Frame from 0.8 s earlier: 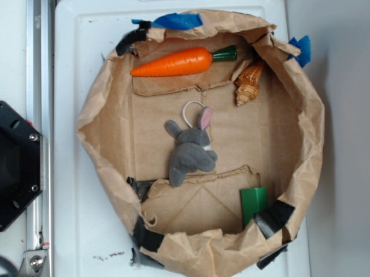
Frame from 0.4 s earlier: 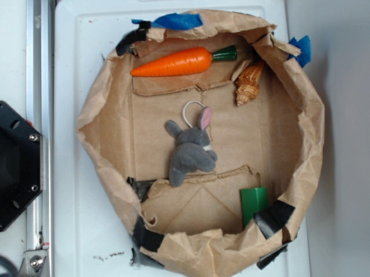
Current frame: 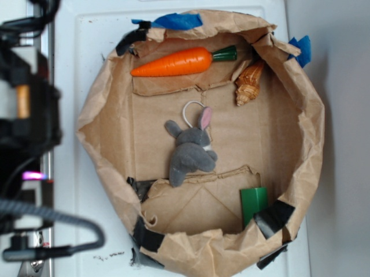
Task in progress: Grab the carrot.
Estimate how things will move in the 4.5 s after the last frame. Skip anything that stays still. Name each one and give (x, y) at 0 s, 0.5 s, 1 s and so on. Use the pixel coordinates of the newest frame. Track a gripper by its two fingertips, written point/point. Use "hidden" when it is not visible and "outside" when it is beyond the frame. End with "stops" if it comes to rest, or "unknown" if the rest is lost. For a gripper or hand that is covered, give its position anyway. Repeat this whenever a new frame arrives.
orange toy carrot: (183, 62) (183, 62) (183, 62) (183, 62) (183, 62) (183, 64) (186, 70) (189, 76) (187, 79) (184, 81)
robot's right gripper: (41, 98)/(44, 192) (157, 74)/(160, 143) (186, 74)/(191, 131) (209, 73)/(216, 125) (200, 59)/(208, 111) (175, 37)/(186, 92) (173, 35)/(187, 86) (189, 50)/(196, 98) (190, 62)/(194, 103) (181, 62)/(184, 99)

